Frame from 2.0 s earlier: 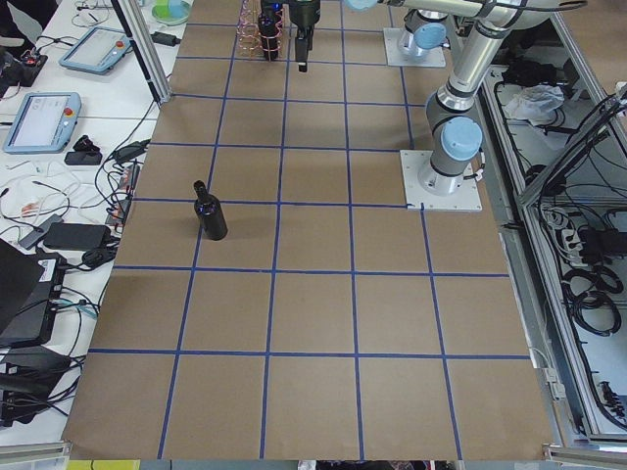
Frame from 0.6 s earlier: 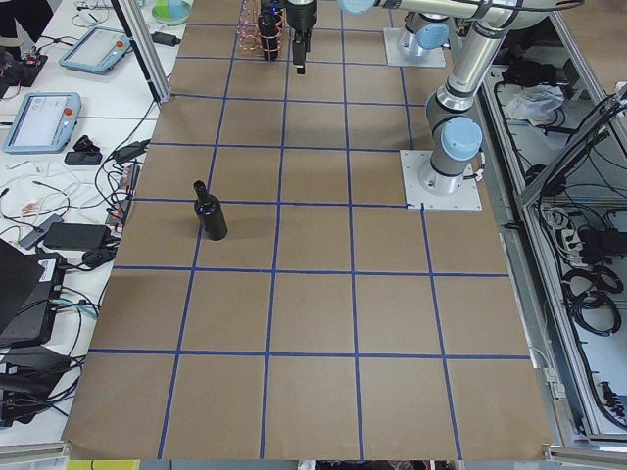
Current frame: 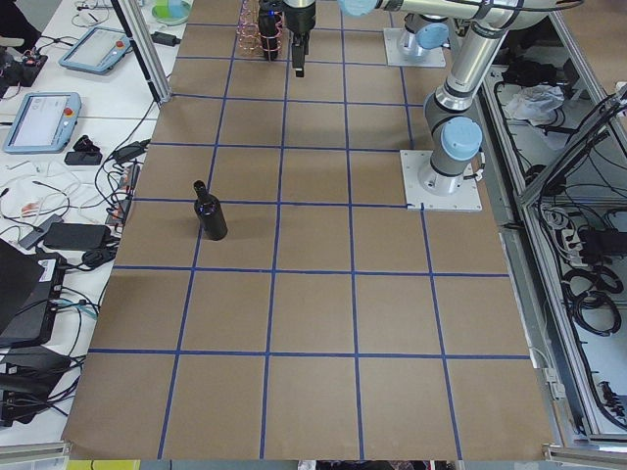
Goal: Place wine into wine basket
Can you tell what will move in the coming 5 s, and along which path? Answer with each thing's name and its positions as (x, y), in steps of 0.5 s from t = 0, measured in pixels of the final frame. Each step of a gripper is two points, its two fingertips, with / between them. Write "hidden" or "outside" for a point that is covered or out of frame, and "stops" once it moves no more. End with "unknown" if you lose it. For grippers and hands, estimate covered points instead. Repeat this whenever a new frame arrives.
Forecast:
dark wine bottle: (211, 213) (211, 213) (211, 213) (211, 213) (211, 213) (211, 213) (211, 213) (211, 213) (211, 213) (211, 205) (212, 190)
robot's left gripper: (300, 77)/(304, 56) (294, 87)/(297, 66) (266, 105)/(271, 84) (234, 152)/(241, 127) (214, 186)/(222, 160) (203, 201)/(211, 174) (198, 205)/(206, 179) (199, 207)/(206, 181) (200, 204)/(204, 190) (199, 202)/(203, 191) (201, 195)/(204, 186)

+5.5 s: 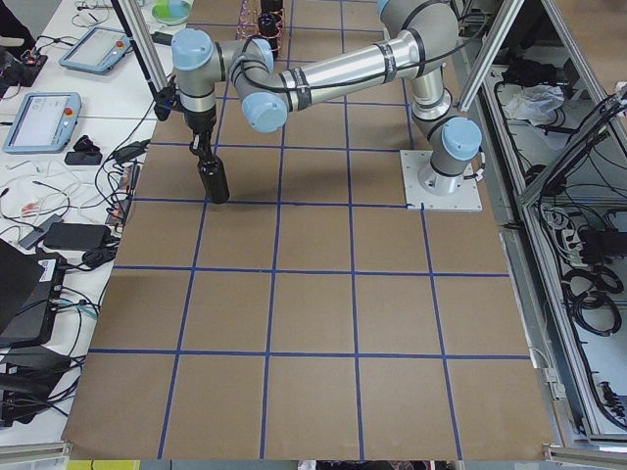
dark wine bottle: (213, 175) (235, 146) (257, 117) (276, 93) (283, 94) (288, 97) (291, 98) (292, 98) (293, 98) (294, 98) (297, 97)
robot's left gripper: (209, 146)/(212, 137) (238, 103)/(239, 95) (266, 77)/(266, 70) (273, 73)/(274, 67) (281, 75)/(282, 69) (287, 79)/(288, 72) stops

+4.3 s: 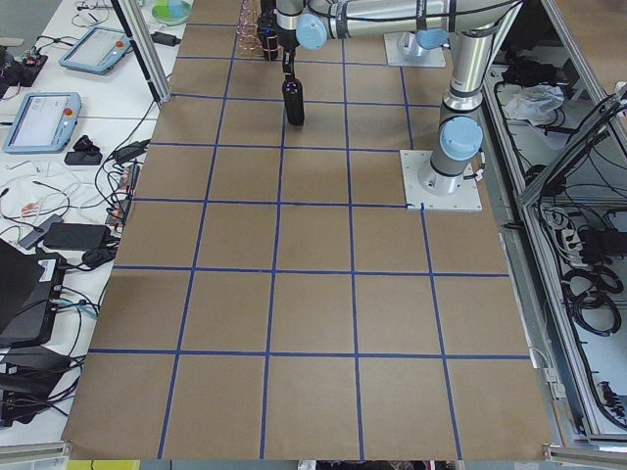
robot's left gripper: (289, 79)/(290, 73) (288, 80)/(290, 73) (293, 75)/(296, 58) (284, 68)/(287, 49) (273, 83)/(277, 63) (275, 95)/(278, 73) (278, 100)/(281, 78) (280, 101)/(283, 80) (284, 102)/(287, 81) stops
robot's right gripper: outside outside outside outside outside (292, 18)/(298, 4) (288, 51)/(297, 37) (285, 63)/(294, 48) (283, 74)/(289, 60) (286, 77)/(292, 64) (291, 78)/(294, 70)

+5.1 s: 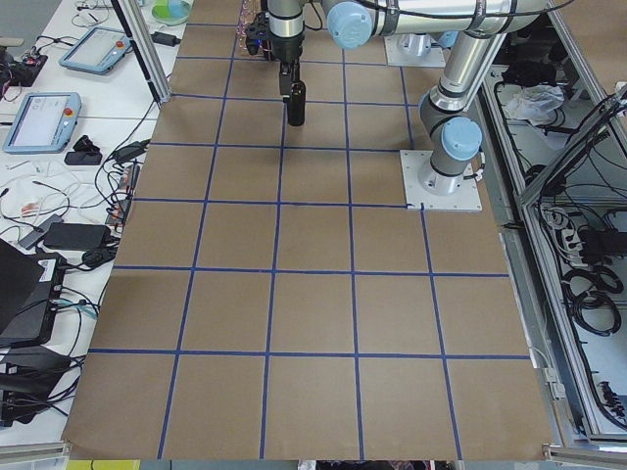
dark wine bottle: (295, 97) (296, 73) (297, 48) (299, 24) hidden hidden hidden hidden hidden hidden hidden
robot's left gripper: (288, 103)/(290, 82) (287, 102)/(290, 81) (288, 102)/(291, 81) (288, 102)/(290, 81) (288, 101)/(291, 80) (289, 100)/(292, 79) (293, 90)/(295, 69) (298, 81)/(298, 62) stops
robot's right gripper: (291, 79)/(294, 70) (292, 75)/(294, 70) (291, 48)/(293, 43) outside outside outside outside outside outside outside outside

